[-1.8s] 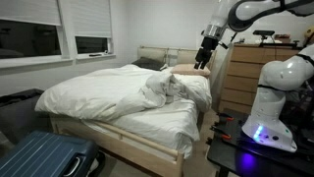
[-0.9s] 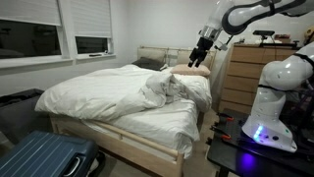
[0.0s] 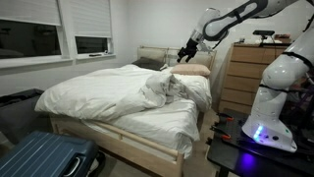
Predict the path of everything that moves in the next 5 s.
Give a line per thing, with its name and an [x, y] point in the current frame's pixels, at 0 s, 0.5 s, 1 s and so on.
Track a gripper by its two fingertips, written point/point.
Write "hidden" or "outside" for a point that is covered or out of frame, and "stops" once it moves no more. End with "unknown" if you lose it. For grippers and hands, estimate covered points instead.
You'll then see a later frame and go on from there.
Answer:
gripper: [186, 62]/[178, 62] [184, 59]/[175, 58] [186, 61]/[177, 59] [183, 65]/[174, 61] [182, 66]/[173, 63] [178, 71]/[170, 68] [171, 77]/[163, 74] [168, 79]/[162, 76] [166, 77]/[165, 77] [167, 84]/[167, 84] [173, 97]/[172, 97]

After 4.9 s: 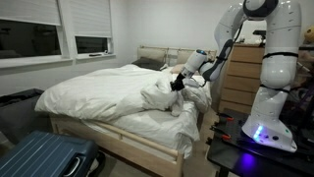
white duvet: [126, 94] [127, 95] [128, 96] [130, 97] [132, 99] [134, 102] [136, 105] stops
gripper: [171, 93]/[171, 93] [172, 103]/[172, 103] [170, 113]/[170, 113] [174, 126]/[174, 126] [177, 132]/[177, 132] [171, 113]/[169, 114] [167, 81]/[162, 77] [167, 73]/[163, 71] [163, 75]/[157, 77] [162, 87]/[154, 89] [169, 92]/[159, 95]

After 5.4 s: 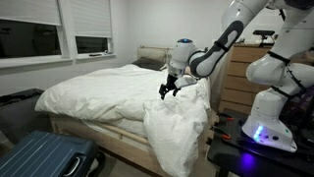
gripper: [173, 96]/[162, 99] [173, 98]/[163, 101] [173, 100]/[163, 102] [171, 98]/[161, 100] [169, 98]/[158, 99] [163, 104]/[153, 105] [159, 108]/[149, 110] [157, 110]/[150, 111] [156, 111]/[156, 111] [159, 112]/[158, 112] [157, 118]/[156, 118]

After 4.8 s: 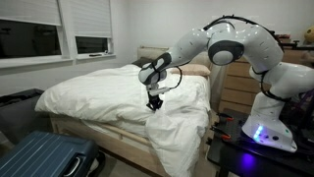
gripper: [157, 115]/[157, 115] [156, 120]/[156, 120] [155, 121]/[155, 121] [155, 121]/[154, 121] [150, 127]/[149, 129] [142, 123]/[136, 127] [143, 107]/[134, 110] [150, 96]/[140, 97] [162, 92]/[152, 94] [175, 91]/[166, 95] [180, 93]/[171, 97]

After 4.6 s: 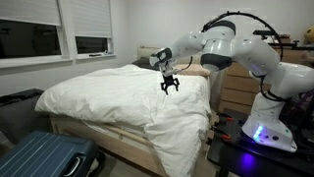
gripper: [177, 91]/[168, 95] [180, 94]/[172, 97] [182, 94]/[174, 98] [182, 94]/[174, 98] [184, 97]/[178, 101] [188, 101]/[185, 107] [195, 106]/[192, 113] [197, 106]/[195, 114] [197, 110]/[195, 117] [197, 114]/[197, 116] [200, 115]/[200, 115]

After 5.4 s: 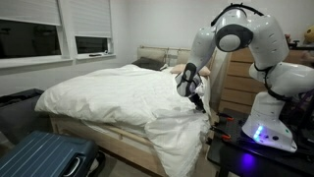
gripper: [205, 112]/[205, 113] [206, 113]/[206, 113] [213, 105]/[213, 105] [215, 98]/[215, 98] [215, 98]/[215, 98] [215, 98]/[215, 99] [213, 99]/[213, 99] [214, 100]/[214, 100] [215, 98]/[216, 99] stops

